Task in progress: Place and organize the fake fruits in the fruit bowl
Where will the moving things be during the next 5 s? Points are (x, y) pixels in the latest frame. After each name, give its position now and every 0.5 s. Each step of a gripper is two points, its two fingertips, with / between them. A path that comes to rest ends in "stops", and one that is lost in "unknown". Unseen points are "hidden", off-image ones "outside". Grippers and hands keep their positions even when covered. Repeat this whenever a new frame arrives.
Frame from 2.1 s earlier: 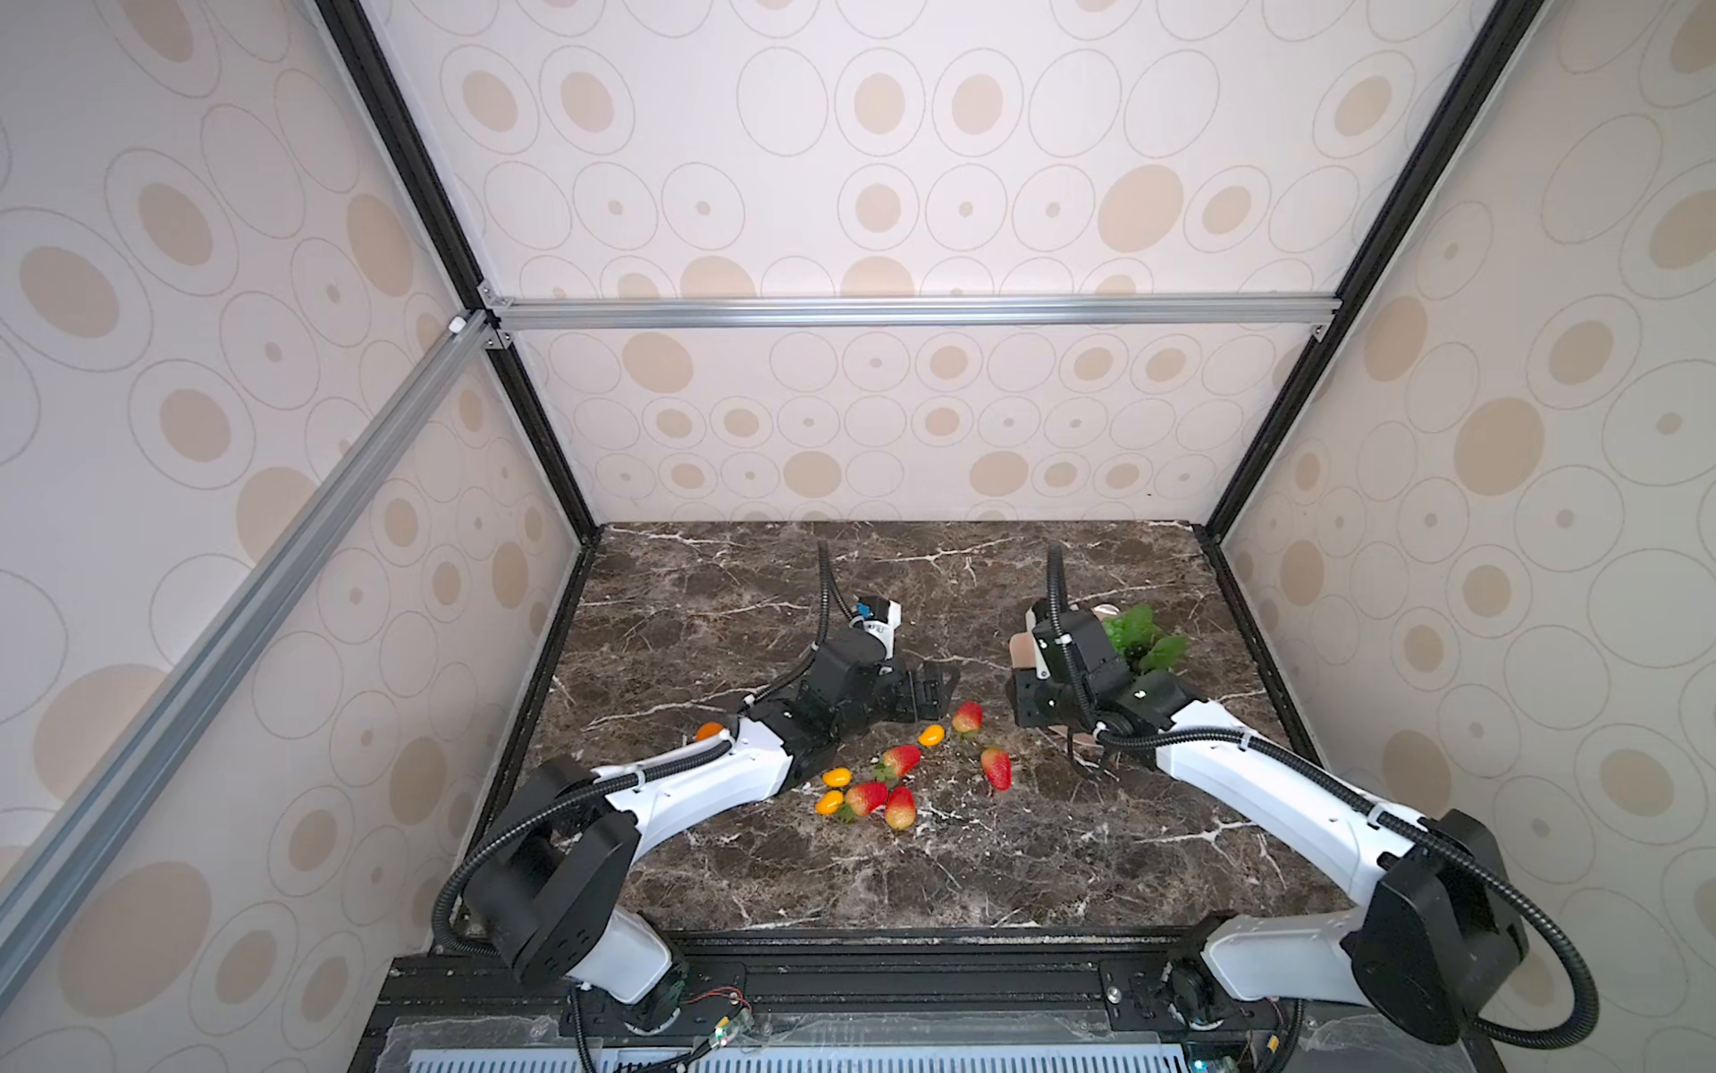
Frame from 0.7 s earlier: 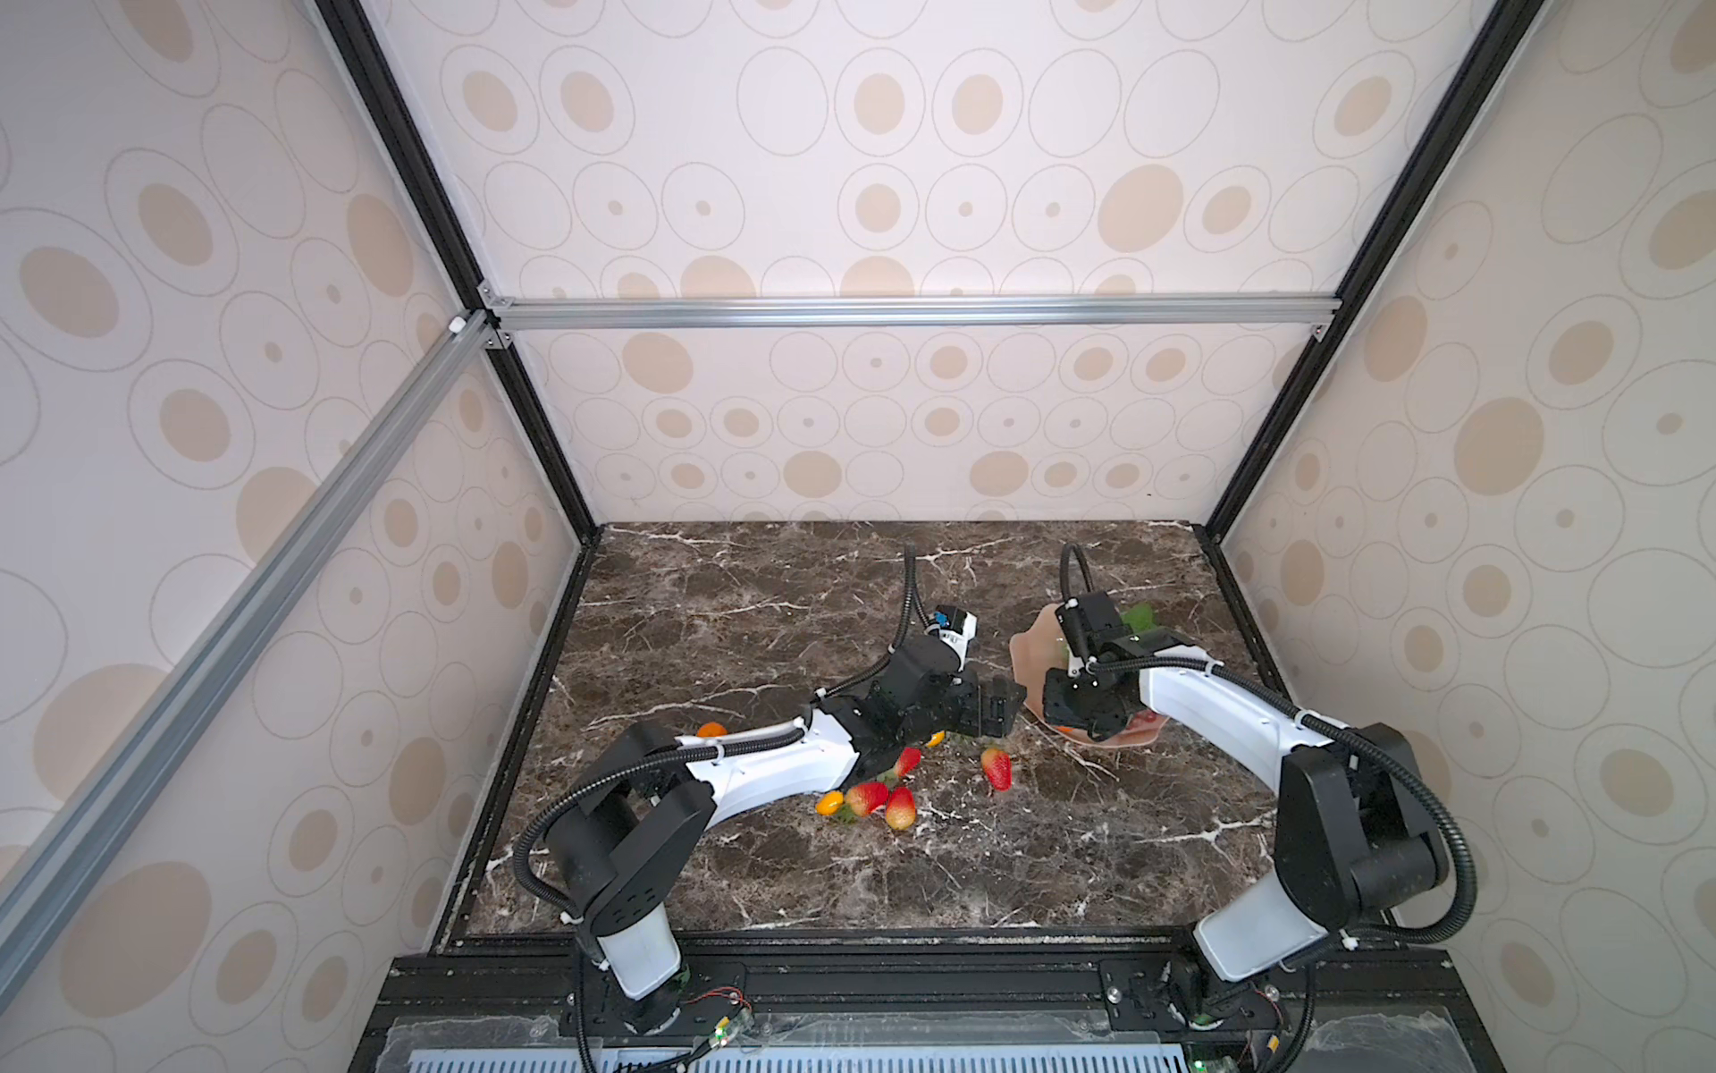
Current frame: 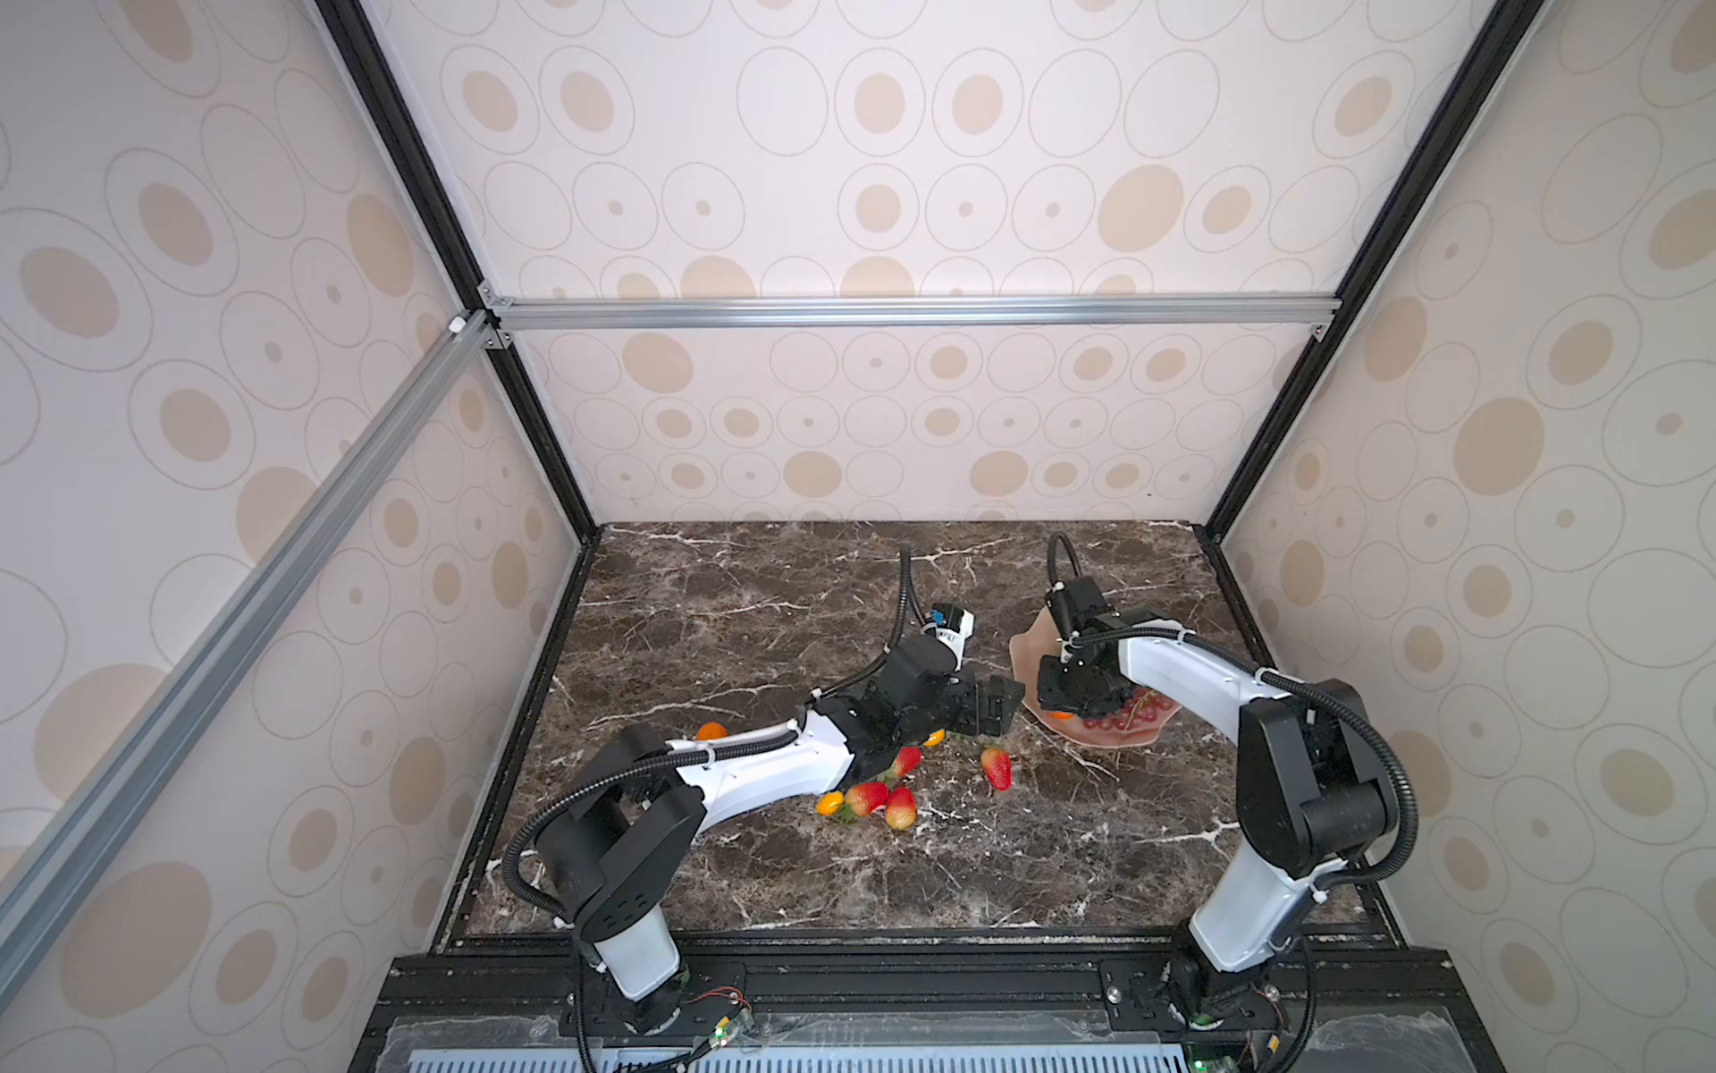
left gripper: (1022, 689)/(1008, 727) (1019, 687)/(1005, 727) (1013, 685)/(1001, 725) (1004, 684)/(995, 724) (948, 671)/(942, 714) (852, 660)/(851, 702) (754, 658)/(761, 697) (698, 674)/(714, 709) (673, 677)/(693, 712) (659, 679)/(681, 714) (657, 678)/(681, 713)
right gripper: (1043, 708)/(1048, 684) (1043, 708)/(1048, 684) (1047, 700)/(1050, 668) (1052, 700)/(1055, 666) (1020, 706)/(1021, 672) (925, 728)/(920, 694) (818, 758)/(807, 725) (763, 785)/(750, 753) (746, 796)/(735, 762) stops

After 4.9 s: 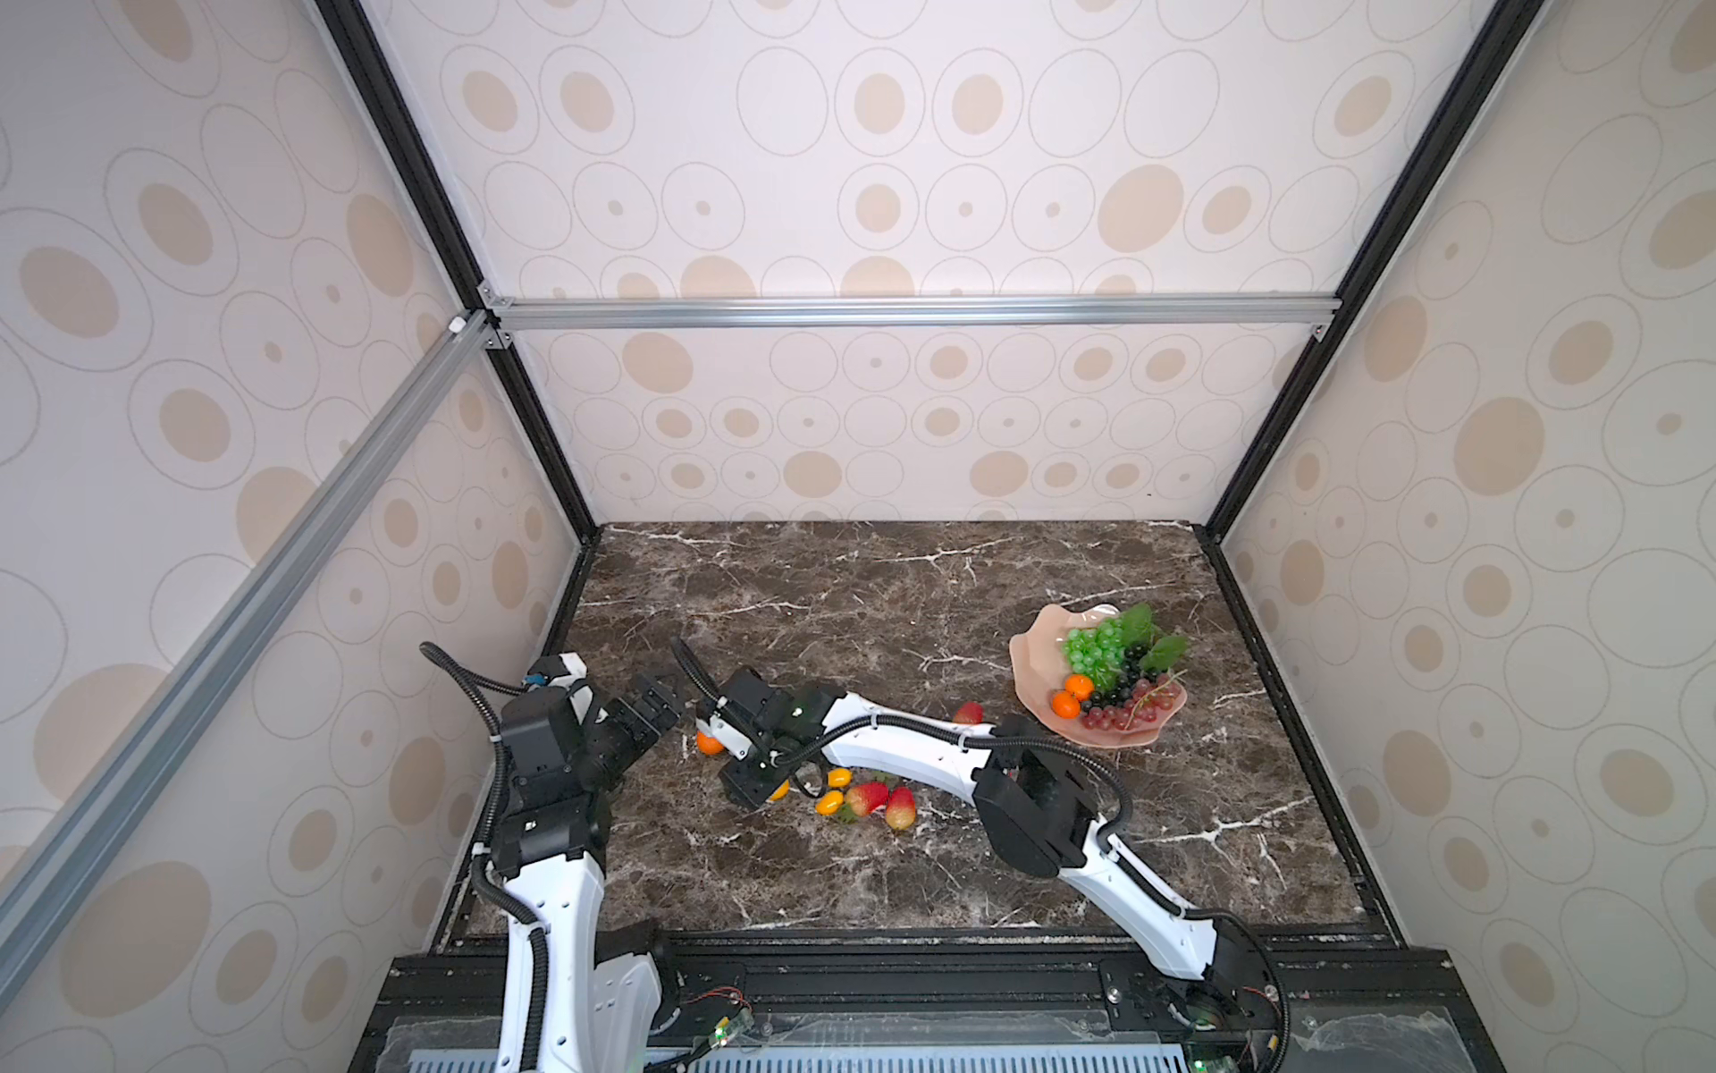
round orange: hidden hidden (802, 716) (901, 700) (1001, 691) hidden hidden hidden (1062, 711) stops
left gripper: (657, 679)/(681, 714) (657, 676)/(681, 711) (724, 676)/(740, 714) (842, 671)/(842, 711) (947, 675)/(940, 715) (994, 685)/(984, 723) (1004, 685)/(994, 724) (1005, 684)/(995, 724) (1005, 684)/(995, 724) (970, 678)/(962, 719) (911, 667)/(907, 709)
right gripper: (740, 802)/(732, 773) (751, 802)/(740, 773) (802, 735)/(788, 705) (898, 716)/(888, 687) (994, 707)/(992, 678) (1037, 714)/(1039, 685) (1043, 716)/(1046, 687) (1043, 716)/(1047, 687) (1041, 713)/(1045, 679) (1018, 710)/(1019, 673) (980, 709)/(979, 671)

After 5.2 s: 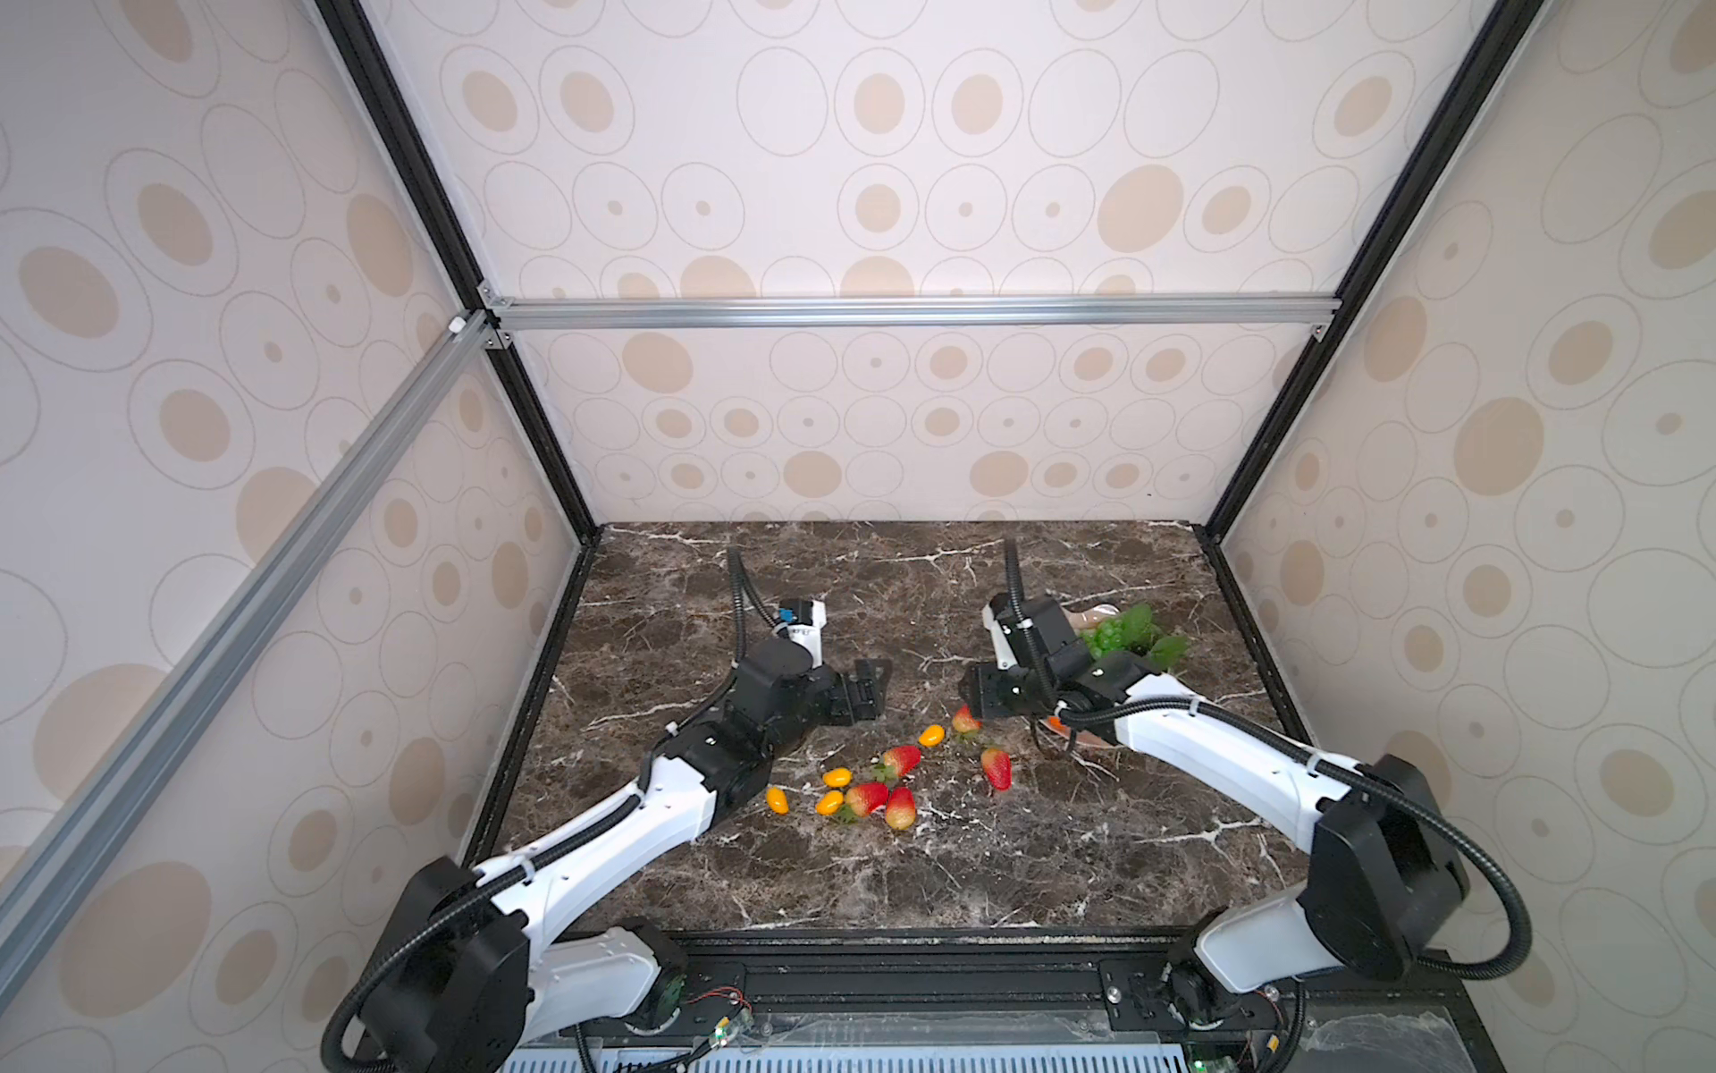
round orange: hidden (711, 738) (711, 738) (711, 738) hidden hidden hidden hidden (839, 692) (959, 688) hidden
left gripper: (888, 663)/(885, 705) (757, 653)/(767, 693) (666, 662)/(689, 697) (640, 671)/(665, 704) (637, 673)/(664, 705) (640, 673)/(665, 705) (641, 673)/(665, 705) (675, 678)/(694, 712) (773, 673)/(780, 712) (904, 684)/(898, 724) (993, 693)/(982, 733)
right gripper: (965, 708)/(963, 671) (842, 723)/(832, 688) (759, 744)/(746, 709) (715, 746)/(702, 711) (703, 755)/(691, 720) (707, 758)/(697, 727) (711, 756)/(700, 730) (730, 732)/(717, 705) (811, 710)/(802, 681) (954, 706)/(950, 677) (1053, 725)/(1056, 695)

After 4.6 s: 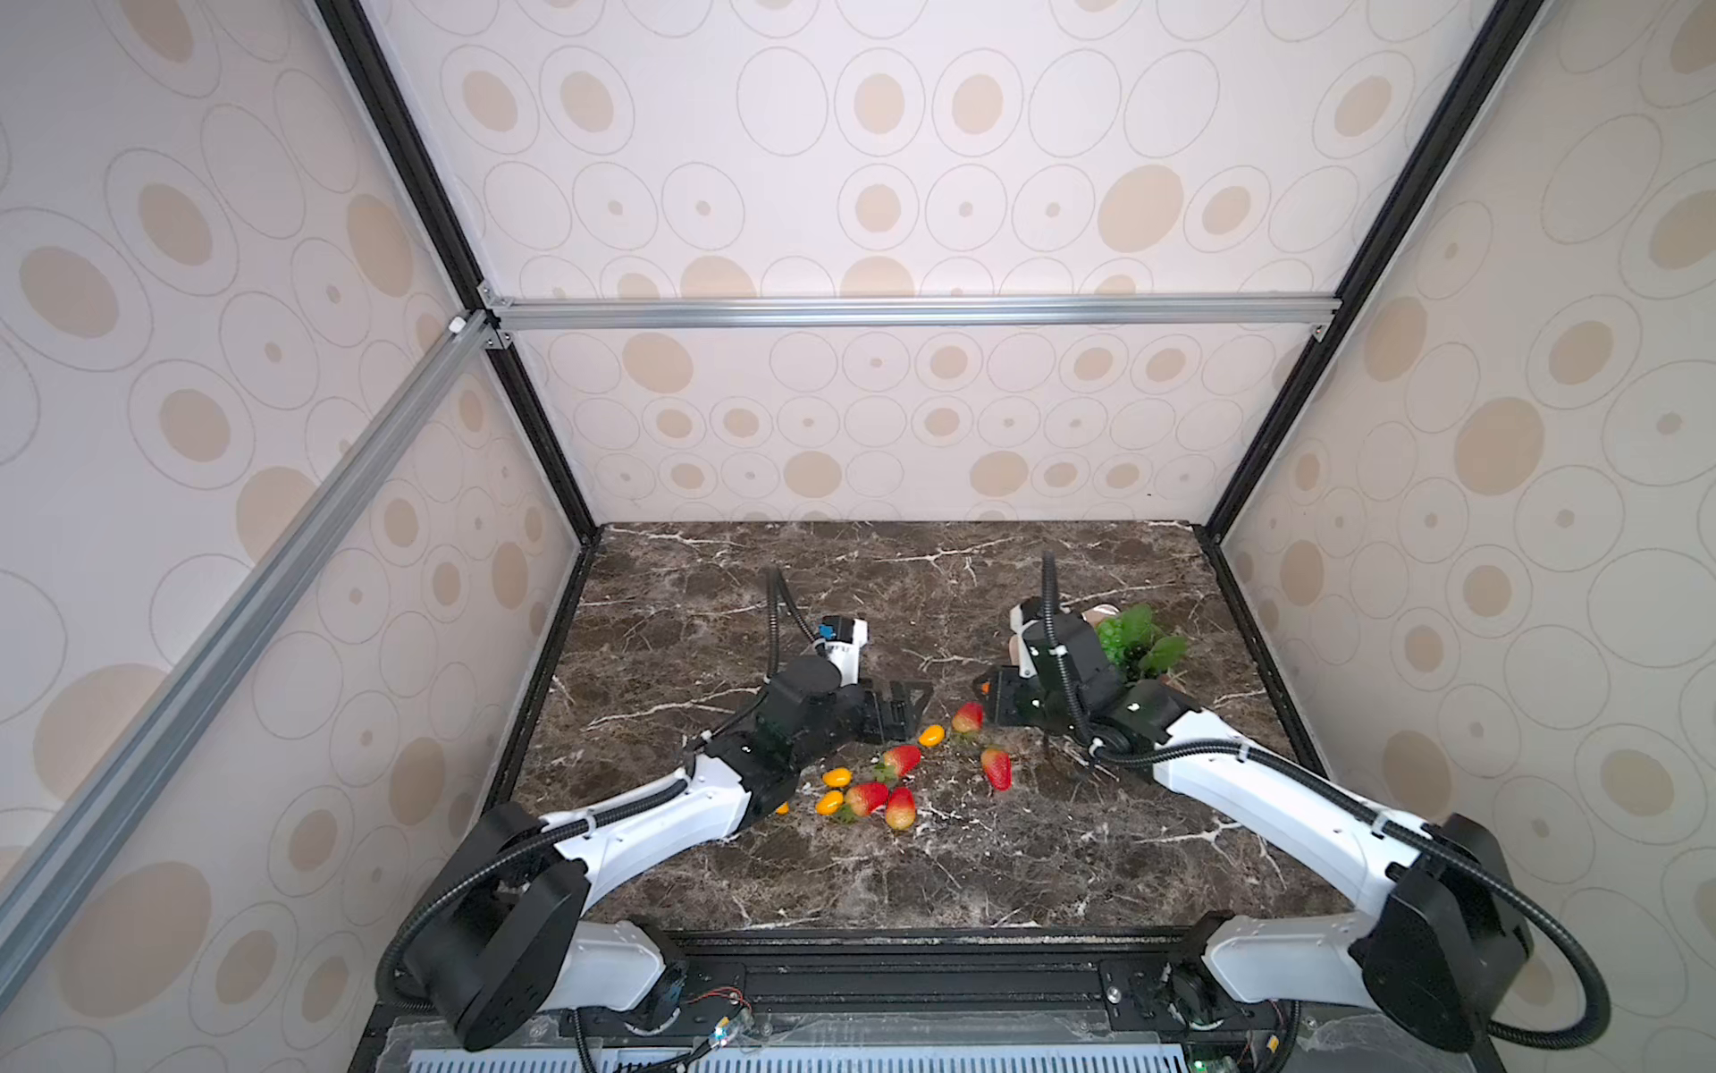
round orange: (989, 687) hidden hidden hidden hidden hidden (1086, 727) hidden (1086, 727) stops
left gripper: (930, 687)/(922, 727) (1008, 695)/(998, 735) (1022, 700)/(1007, 738) (1029, 702)/(1013, 740) (1027, 700)/(1011, 740) (1024, 697)/(1011, 738) (1000, 684)/(992, 724) (956, 700)/(948, 741) (929, 708)/(921, 748) stops
right gripper: (984, 705)/(981, 676) (1070, 730)/(1075, 700) (1078, 733)/(1084, 703) (1082, 735)/(1088, 705) (1078, 735)/(1086, 705) (1078, 738)/(1086, 700) (1067, 724)/(1072, 687) (1010, 743)/(1009, 707) (980, 748)/(973, 713) stops

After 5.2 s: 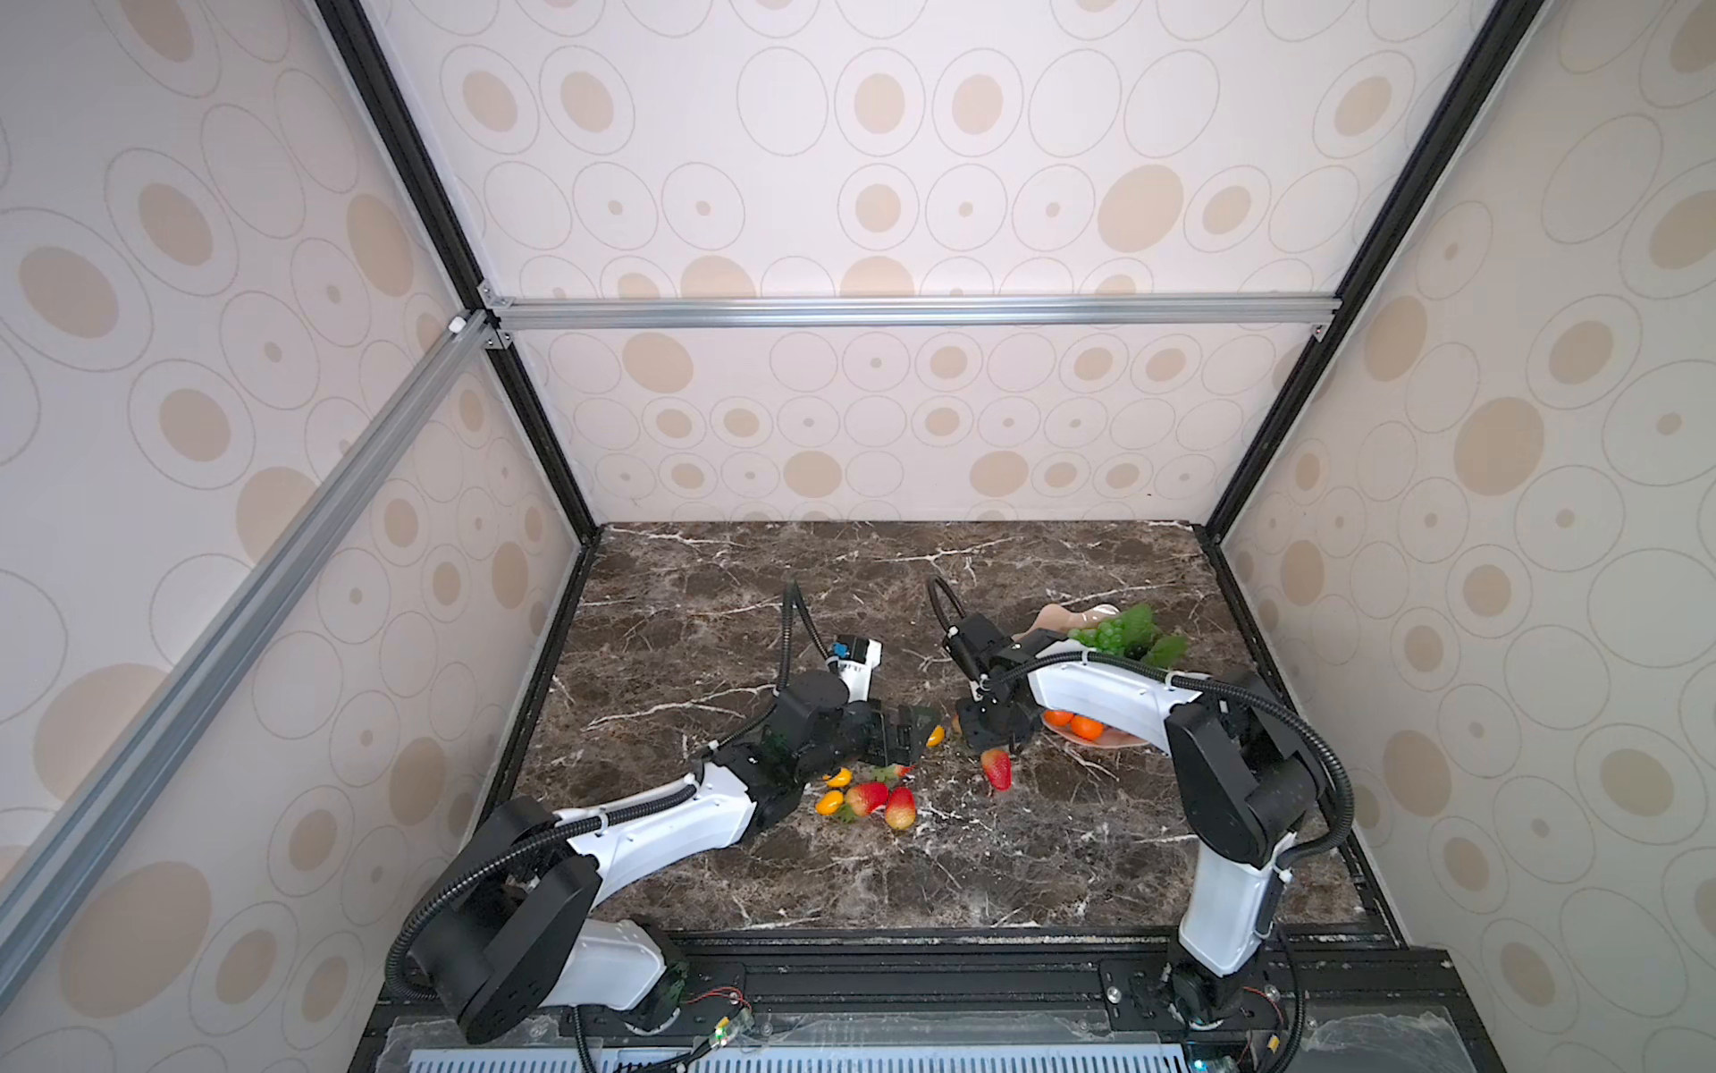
red strawberry: (998, 767) (998, 767) (1004, 766) (1010, 765) (1006, 767) (1005, 762) (1028, 737) (1061, 687) (1062, 657) stops
left gripper: (936, 714)/(925, 754) (936, 714)/(925, 754) (936, 711)/(925, 751) (936, 711)/(925, 751) (936, 711)/(925, 751) (938, 711)/(927, 751) (963, 706)/(953, 746) (990, 676)/(982, 717) (1011, 657)/(1003, 695) (1011, 647)/(1005, 684) (997, 652)/(992, 689)
right gripper: (979, 751)/(968, 716) (981, 751)/(973, 722) (986, 750)/(981, 731) (989, 748)/(987, 738) (989, 748)/(987, 738) (992, 743)/(989, 733) (1017, 718)/(1014, 707) (1050, 670)/(1050, 660) (1048, 644)/(1048, 633) (1040, 642)/(1040, 631) (1034, 645)/(1038, 624)

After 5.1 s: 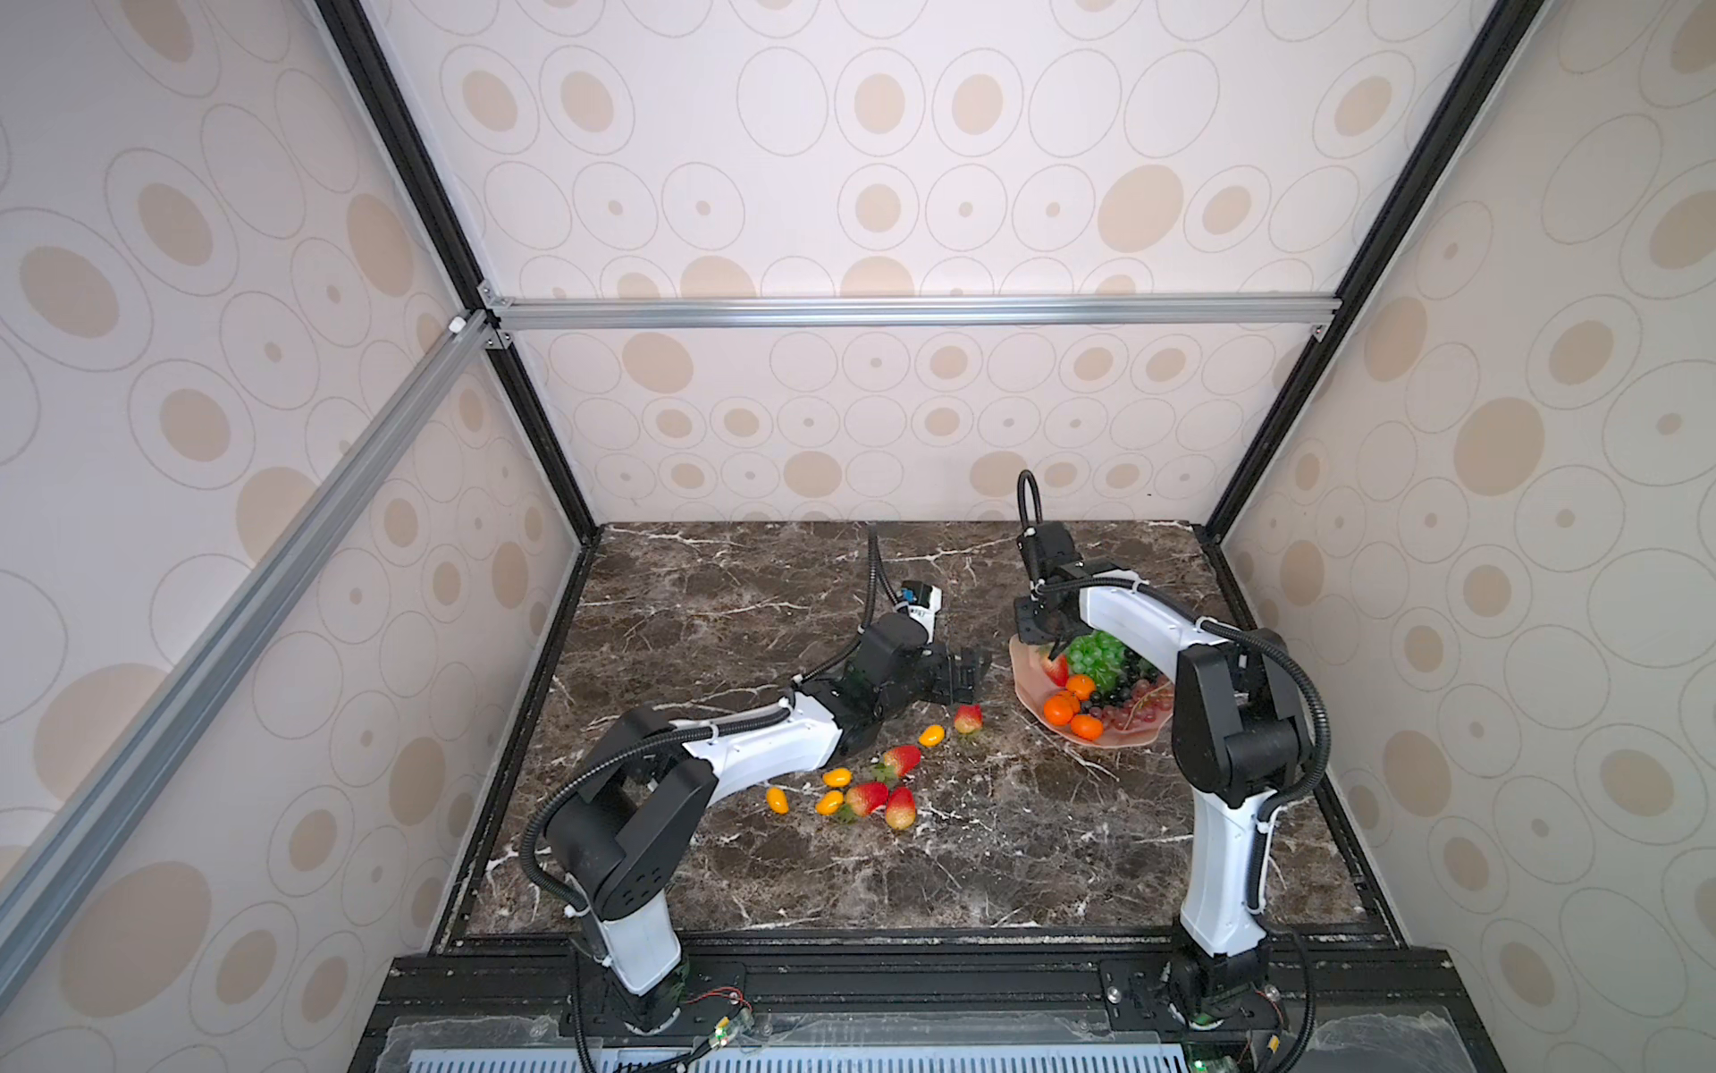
left gripper: (992, 655)/(987, 692) (975, 660)/(967, 701) (921, 699)/(911, 739) (882, 708)/(873, 748) (879, 719)/(869, 759) stops
right gripper: (1032, 646)/(1038, 622) (1037, 632)/(1036, 602) (987, 690)/(984, 657) (966, 728)/(960, 693) (960, 743)/(952, 708) stops

